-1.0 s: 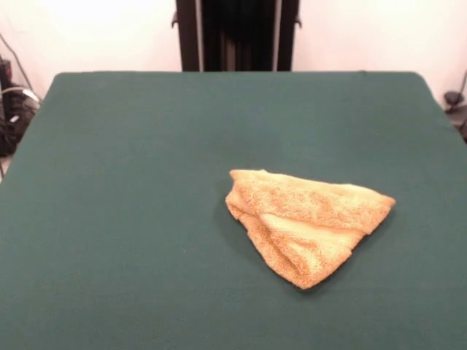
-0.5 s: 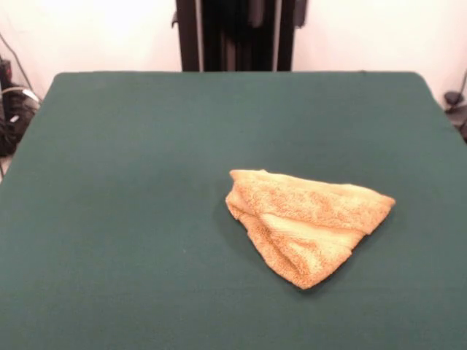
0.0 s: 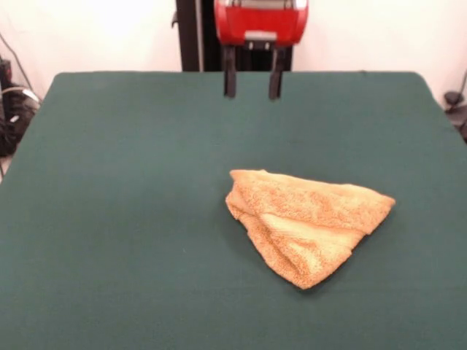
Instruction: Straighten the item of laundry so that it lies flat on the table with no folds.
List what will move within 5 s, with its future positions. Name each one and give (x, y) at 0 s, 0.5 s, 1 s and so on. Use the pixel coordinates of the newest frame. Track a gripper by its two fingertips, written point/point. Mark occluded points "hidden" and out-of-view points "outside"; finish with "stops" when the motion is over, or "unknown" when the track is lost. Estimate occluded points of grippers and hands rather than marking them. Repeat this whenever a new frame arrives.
gripper: (271, 99)/(238, 97) (289, 163)/(256, 162) (318, 213)/(287, 213) (312, 231)/(282, 231) (312, 237)/(281, 237) (311, 238)/(281, 239) (311, 239)/(281, 239) (312, 239)/(282, 239) (312, 237)/(282, 237) (312, 237)/(282, 235) (294, 236)/(294, 236)

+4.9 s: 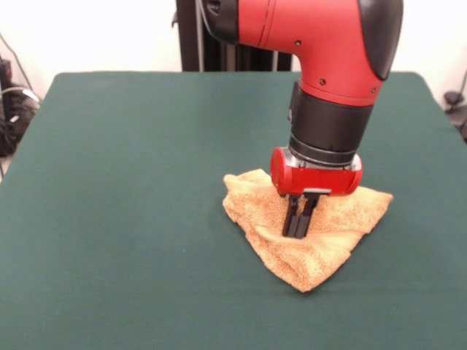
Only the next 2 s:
gripper: (295, 236)/(295, 236) (292, 237)/(292, 237) (304, 238)/(273, 236) (303, 238)/(272, 236) (288, 249)/(256, 247)

